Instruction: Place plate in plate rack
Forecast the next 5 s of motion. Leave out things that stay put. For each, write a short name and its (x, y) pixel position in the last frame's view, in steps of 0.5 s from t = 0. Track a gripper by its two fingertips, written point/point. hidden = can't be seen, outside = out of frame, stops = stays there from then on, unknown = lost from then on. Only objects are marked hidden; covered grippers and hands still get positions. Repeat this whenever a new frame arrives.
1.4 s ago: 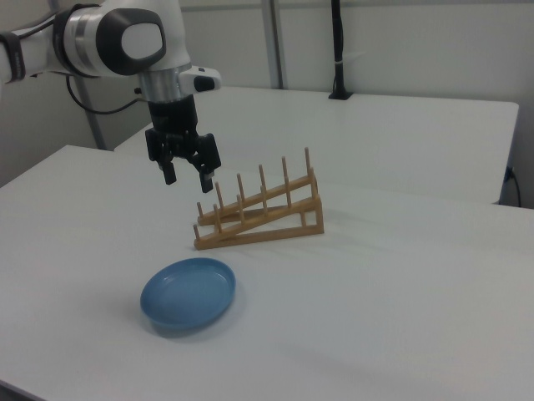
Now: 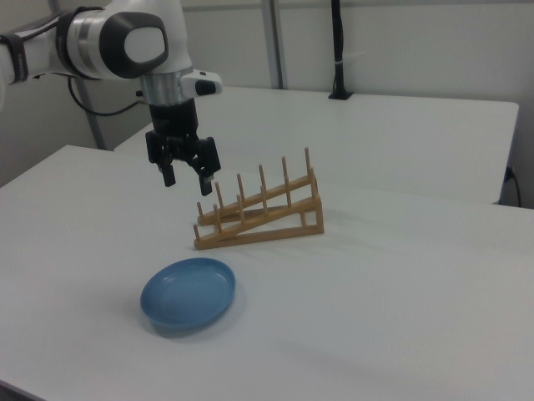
blue plate: (188, 294) (188, 294) (188, 294) (185, 292) (181, 290) (186, 267) (200, 221) (231, 171) (255, 153) (269, 154) (283, 155)
gripper: (207, 194)/(174, 186) (227, 224)/(188, 211) (246, 286)/(209, 273) (241, 297)/(213, 289) (228, 296)/(220, 294) (227, 287)/(224, 286) (224, 222)/(221, 222) (265, 156)/(263, 156) (286, 121)/(285, 122) (296, 121)/(295, 122) (292, 135)/(291, 136)

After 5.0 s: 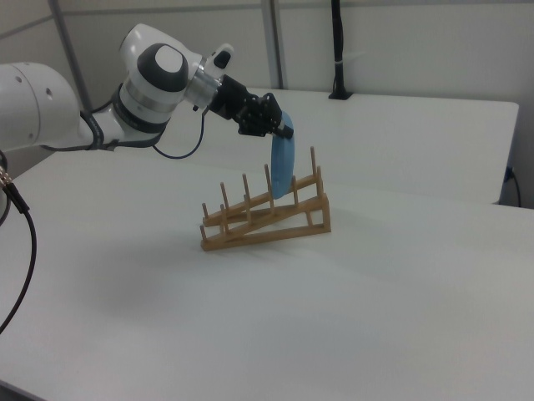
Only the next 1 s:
blue plate: (283, 155) (283, 163) (284, 170)
gripper: (292, 135)/(291, 136) (287, 140)/(280, 146) (284, 139)/(261, 153)

